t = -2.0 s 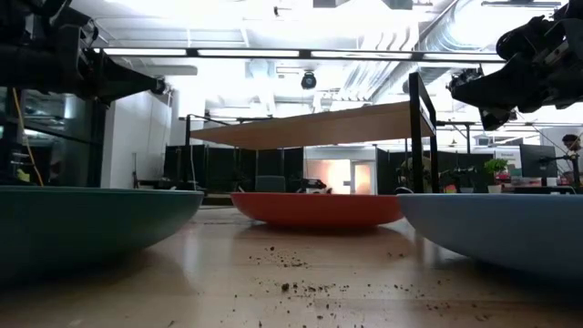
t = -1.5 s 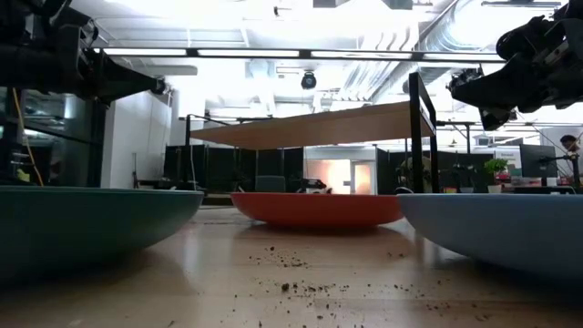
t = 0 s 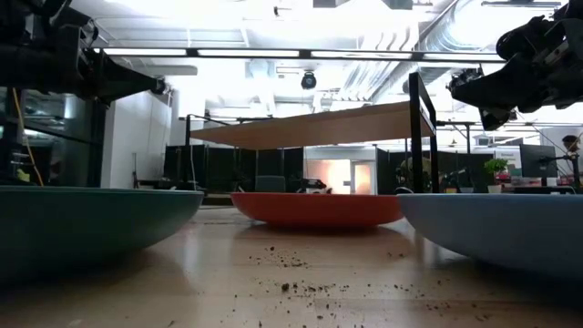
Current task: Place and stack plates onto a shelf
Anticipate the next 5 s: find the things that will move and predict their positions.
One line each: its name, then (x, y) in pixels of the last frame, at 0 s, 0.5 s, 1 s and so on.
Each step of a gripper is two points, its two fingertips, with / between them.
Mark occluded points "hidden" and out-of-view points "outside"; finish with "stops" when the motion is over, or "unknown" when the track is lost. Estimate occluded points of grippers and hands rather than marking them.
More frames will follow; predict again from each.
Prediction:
robot's right gripper: (453, 94)/(452, 95) (453, 94)/(452, 95) (453, 94)/(452, 95) (453, 94)/(452, 95) (453, 94)/(452, 95) (453, 94)/(452, 95) (454, 21)/(454, 22) outside (524, 59)/(529, 88) (568, 149)/(565, 163) (562, 213)/(558, 212)

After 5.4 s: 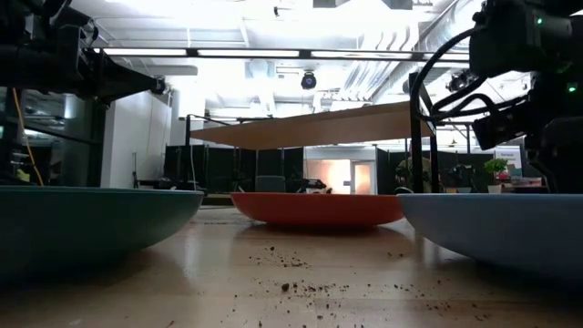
small orange plate: hidden (541, 186) (540, 107) (513, 9) (353, 2) (303, 72) (269, 110) (257, 115) (256, 121) stops
robot's right gripper: (570, 231)/(567, 228) (559, 188)/(559, 188) (576, 45)/(576, 45) outside outside (324, 45)/(324, 45) (291, 113)/(291, 113) (275, 113)/(275, 113) (282, 116)/(281, 116) (285, 113)/(280, 109) (360, 43)/(352, 55)

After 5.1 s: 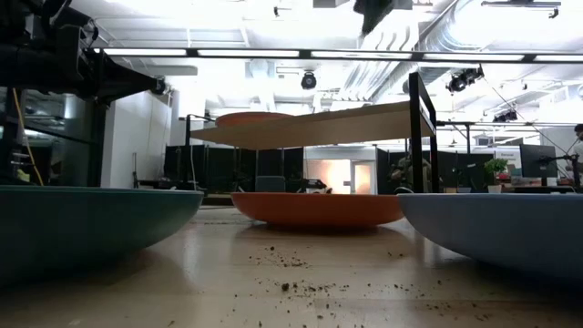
pink plate: hidden hidden hidden hidden hidden hidden (112, 204) (131, 175) (175, 50) (315, 33) (363, 74)
robot's left gripper: (157, 68)/(157, 68) (157, 68)/(157, 68) (155, 37)/(155, 37) (162, 48)/(165, 33) (116, 142)/(130, 136) (105, 181)/(118, 182) (106, 194)/(112, 194) (103, 165)/(103, 165) (118, 64)/(118, 63) (278, 41)/(278, 41) (309, 80)/(309, 80)
robot's right gripper: (375, 18)/(367, 33) outside/(421, 10) (422, 7)/(422, 34) outside outside/(419, 1) outside/(420, 2) outside/(420, 2) outside/(420, 3) outside/(420, 5) outside outside

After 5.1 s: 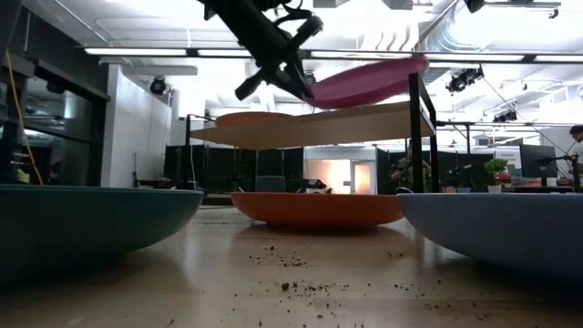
pink plate: (366, 84) (356, 95) (358, 102) stops
robot's left gripper: (310, 85)/(310, 85) (305, 92)/(311, 88) (292, 65)/(301, 56) outside outside stops
robot's right gripper: outside outside outside outside outside outside outside outside/(443, 8) (561, 53)/(553, 79) (576, 152)/(553, 171) (564, 180)/(544, 191)

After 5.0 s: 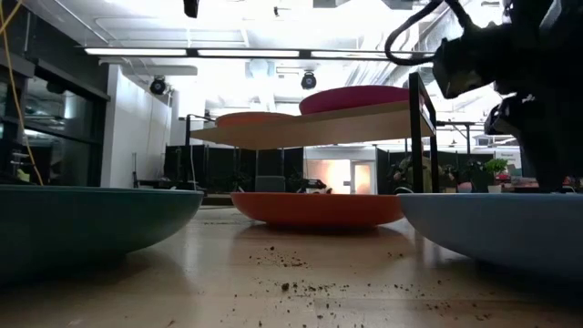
light blue plate: (533, 232) (533, 232) (555, 230) (564, 135) hidden (343, 53) (353, 77) (355, 93) stops
robot's left gripper: outside outside outside outside outside outside outside outside outside (242, 18)/outside (227, 163)/(245, 152)
robot's right gripper: (564, 180)/(544, 191) outside/(567, 228) (565, 223)/(563, 224) (571, 162)/(571, 163) (502, 42)/(502, 42) (374, 37)/(374, 37) (393, 78)/(393, 78) (387, 88)/(390, 90) (384, 24)/(391, 45) outside/(434, 26) outside/(416, 14)

